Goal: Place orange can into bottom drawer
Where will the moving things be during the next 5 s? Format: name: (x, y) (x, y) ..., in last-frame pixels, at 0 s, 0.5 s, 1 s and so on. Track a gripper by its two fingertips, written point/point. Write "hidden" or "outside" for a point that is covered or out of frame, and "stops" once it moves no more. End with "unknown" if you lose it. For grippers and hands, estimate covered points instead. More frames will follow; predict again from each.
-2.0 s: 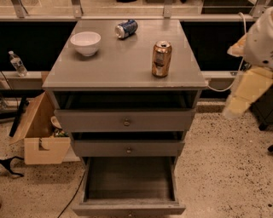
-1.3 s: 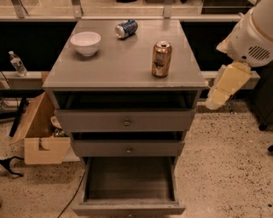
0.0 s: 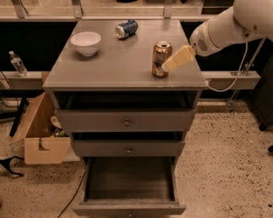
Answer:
orange can: (162, 59) (162, 59) (162, 59) (163, 59) (165, 59) (167, 61) (167, 69) (167, 77) (157, 109) (151, 125) (147, 138)
robot gripper: (164, 68)/(165, 60) (153, 62)/(155, 55) (145, 60)/(150, 51) (144, 59)/(150, 48) (150, 56)/(157, 44) (155, 57)/(161, 44) (154, 66)/(161, 51) (154, 74)/(160, 59) (142, 108)/(150, 92) (138, 124)/(145, 109) (135, 137)/(142, 123)

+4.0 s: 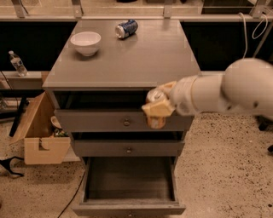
orange can: (157, 109) (151, 125) (147, 138) (144, 148) (142, 154) (140, 158) (141, 164) (142, 171) (141, 175) (140, 177) (140, 178)
robot gripper: (142, 108)/(150, 92) (138, 124)/(145, 109) (135, 137)/(142, 123) (134, 147)/(140, 133) (133, 153)/(139, 140) (132, 158)/(138, 145) (133, 164)/(139, 151) (135, 172)/(140, 159) (134, 177)/(139, 164) (133, 180)/(138, 168) (133, 181)/(138, 169)

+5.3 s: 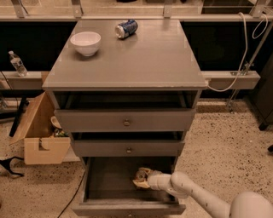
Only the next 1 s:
robot gripper: (133, 181)/(139, 169) (133, 187)/(144, 165) (138, 191)/(152, 161)

